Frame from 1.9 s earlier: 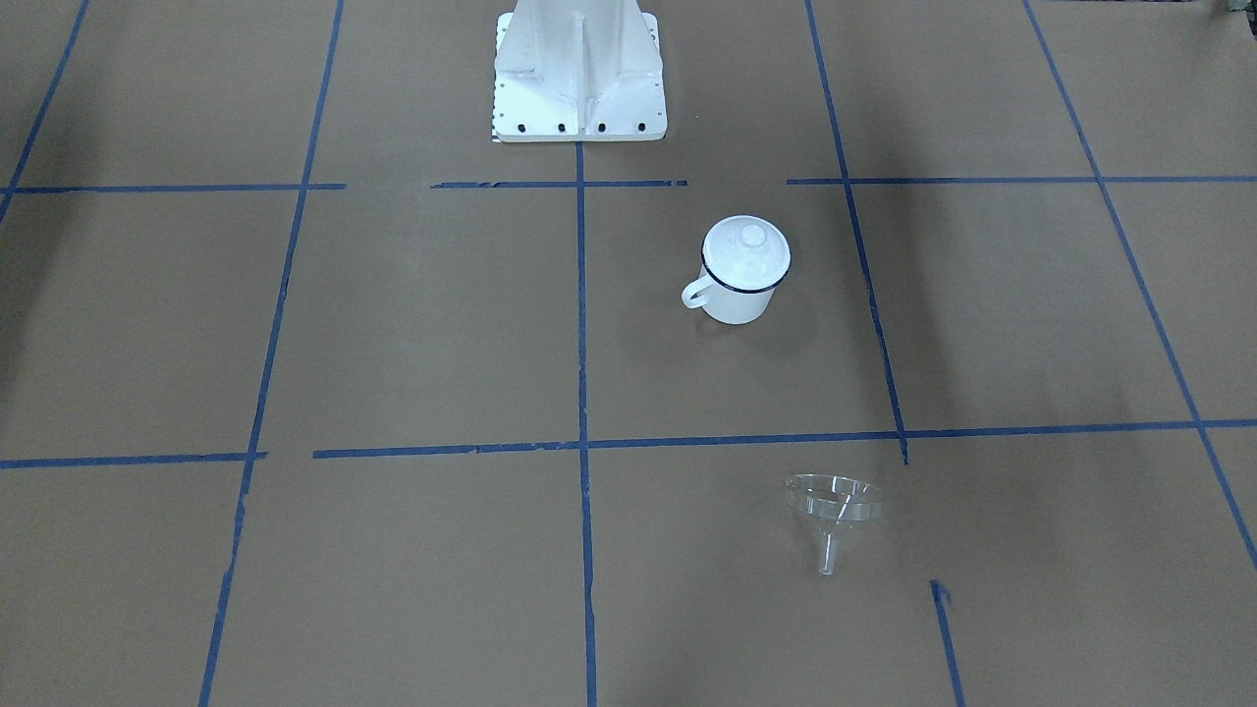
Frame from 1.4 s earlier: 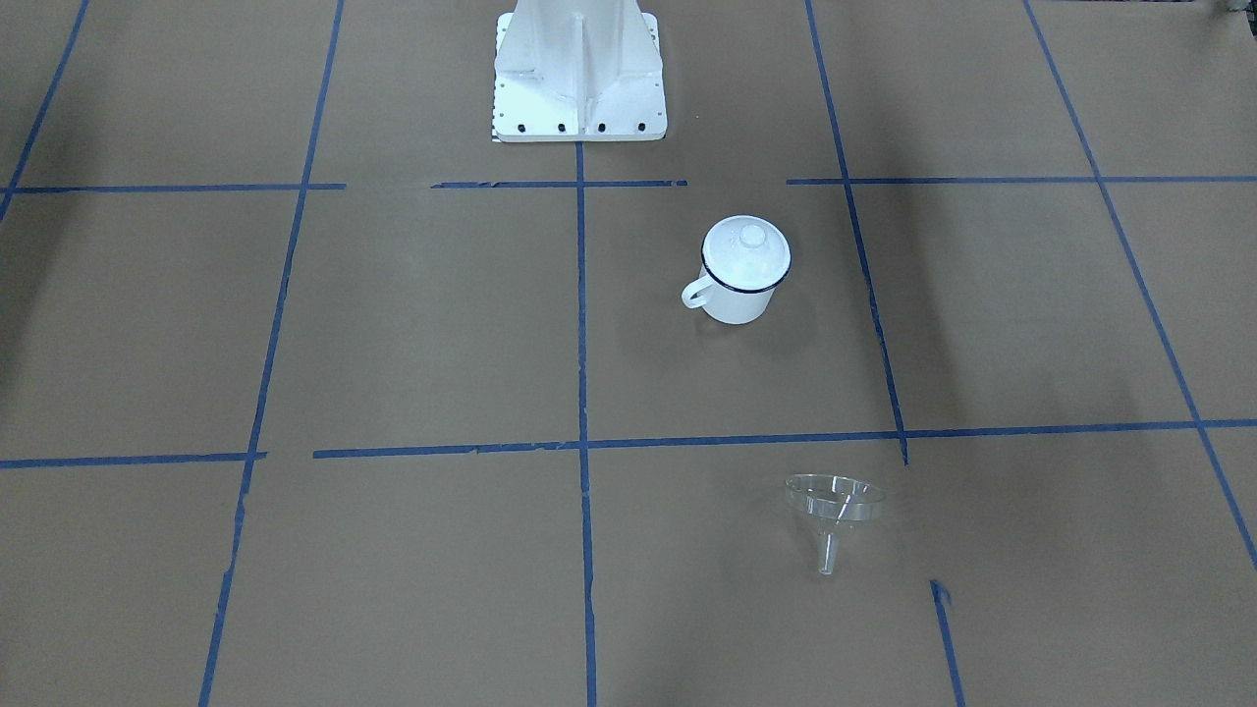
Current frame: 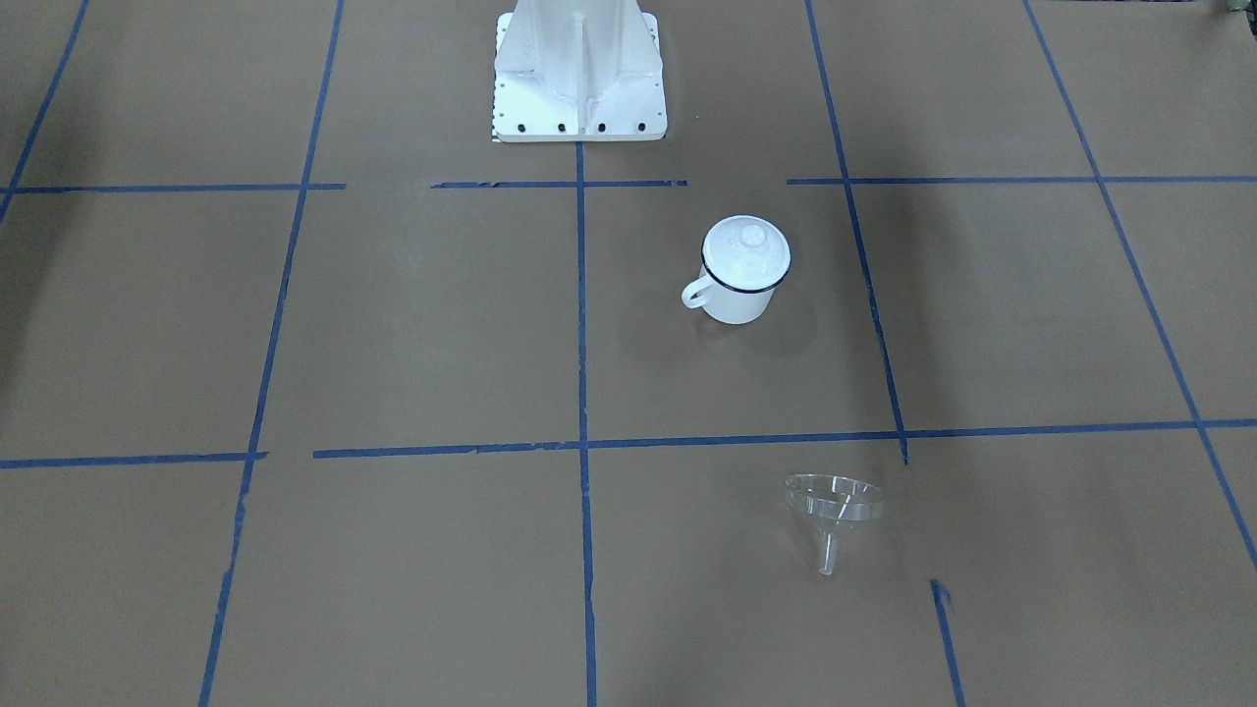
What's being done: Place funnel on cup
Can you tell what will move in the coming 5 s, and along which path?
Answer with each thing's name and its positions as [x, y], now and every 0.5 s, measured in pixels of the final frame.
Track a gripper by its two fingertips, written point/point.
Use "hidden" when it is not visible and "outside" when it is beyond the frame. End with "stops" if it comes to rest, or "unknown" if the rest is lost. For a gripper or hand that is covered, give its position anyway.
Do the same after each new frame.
robot's left gripper: outside outside outside/[1181, 305] [1041, 304]/[966, 310] [863, 262]/[792, 268] [806, 240]/[735, 246] [794, 236]/[726, 242] [787, 234]/[723, 239] [778, 237]/[729, 241] stops

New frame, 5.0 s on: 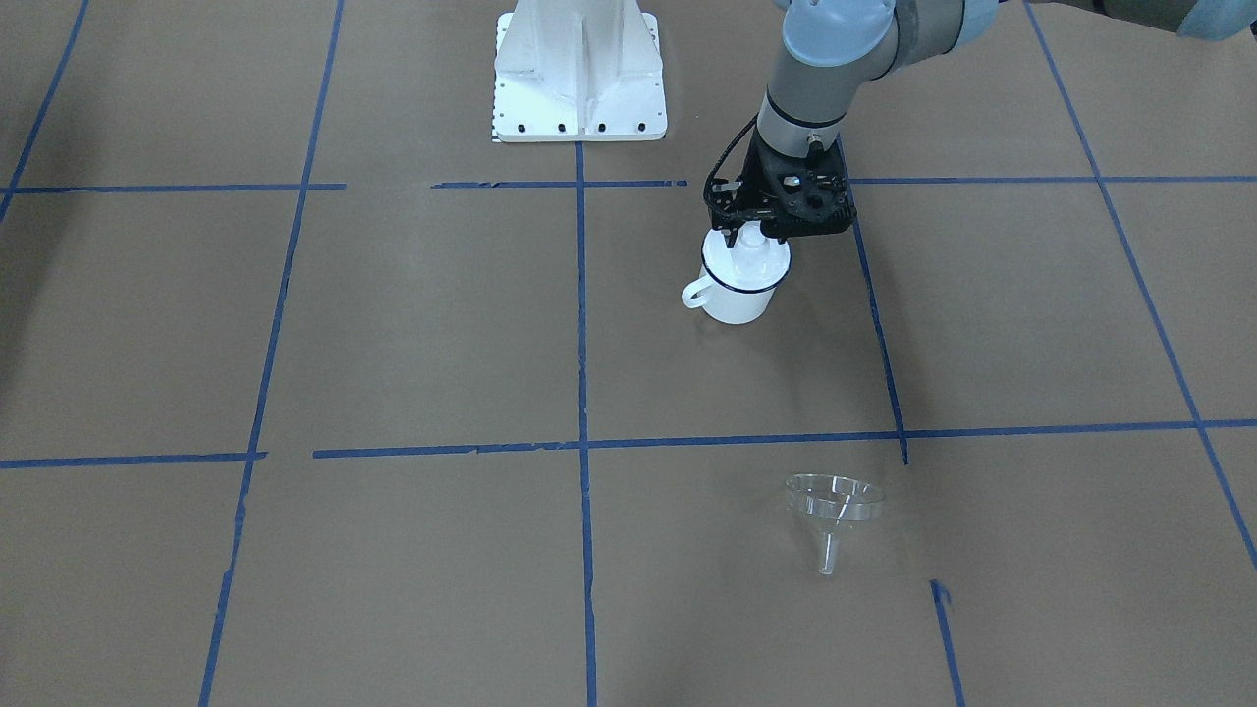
white round cup lid: [746, 249] [745, 249] [772, 245] [815, 239] [851, 234] [841, 239] [831, 244] stops
robot's left gripper: [779, 240]/[730, 243] [767, 242]/[740, 244] [789, 227]/[762, 228] [900, 193]/[874, 190] [868, 226]/[844, 225] [845, 237]/[822, 237] [855, 241]/[803, 239] [911, 264]/[846, 265] [942, 337]/[905, 360] [911, 425]/[912, 465] [870, 444]/[873, 486]

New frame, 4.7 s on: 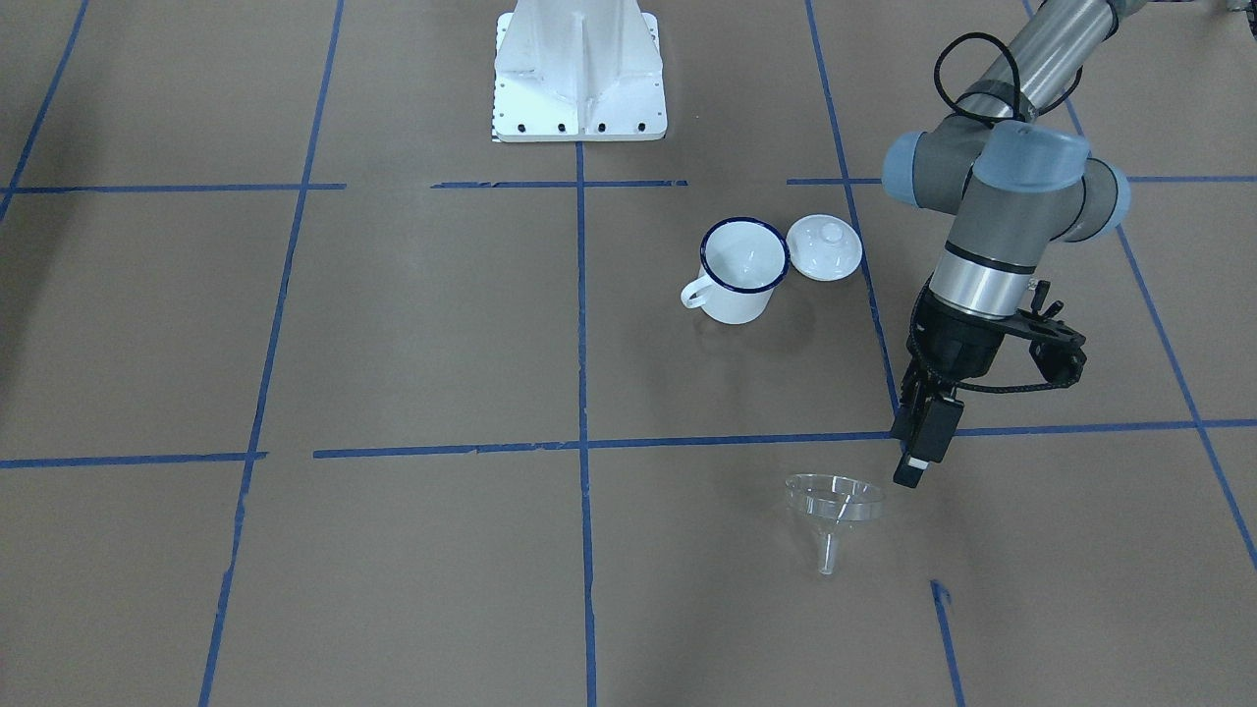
clear funnel: [833, 511] [833, 511] [833, 511] [833, 511] [834, 507] [834, 500] [809, 452] [796, 327] [783, 200] [775, 205] [763, 221]
robot's left gripper: [900, 440]/[903, 481] [846, 444]/[848, 484] [833, 473]/[838, 505] [856, 493]/[864, 525] [854, 509]/[856, 517] [849, 510]/[850, 512] [821, 459]/[821, 461] [795, 310]/[793, 312] [752, 205]/[749, 207] [734, 202]/[731, 203] [726, 228]/[723, 229]

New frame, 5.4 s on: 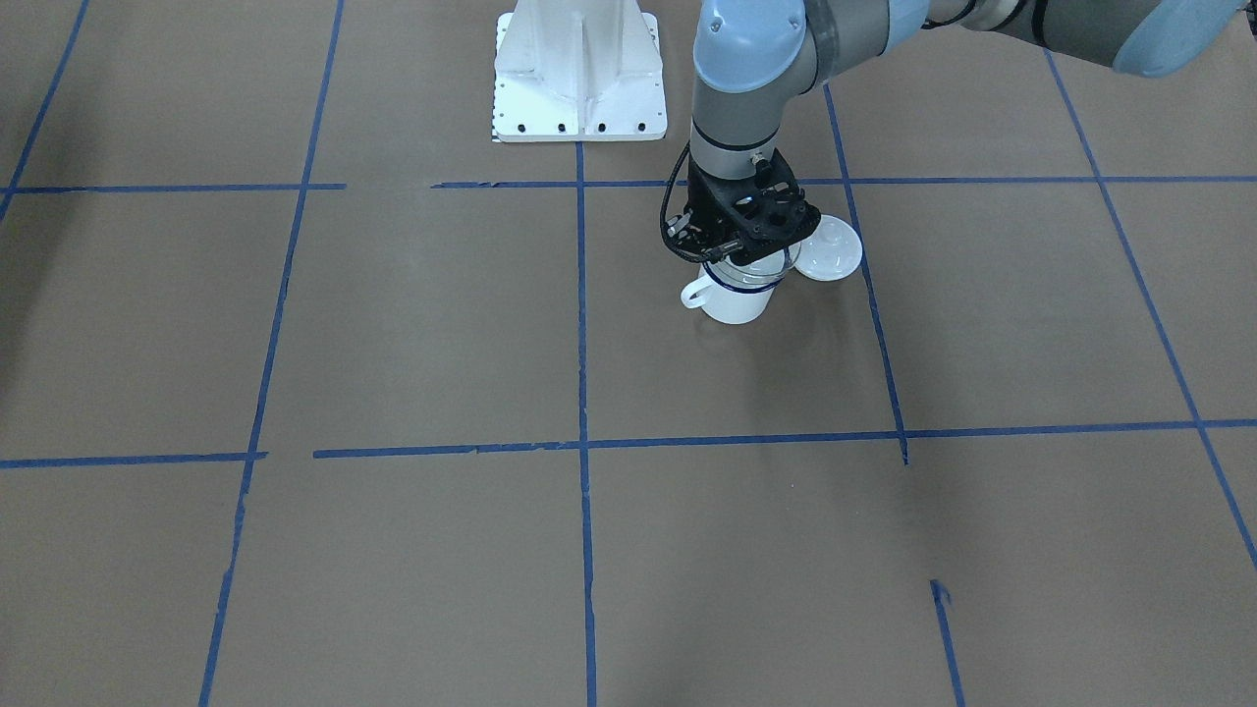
robot's left gripper: [718, 257]/[715, 258] [718, 260]/[715, 261] [714, 256]/[711, 257] [734, 248]/[698, 263] [804, 242]/[733, 256] [1034, 286]/[956, 279] outside outside outside outside outside

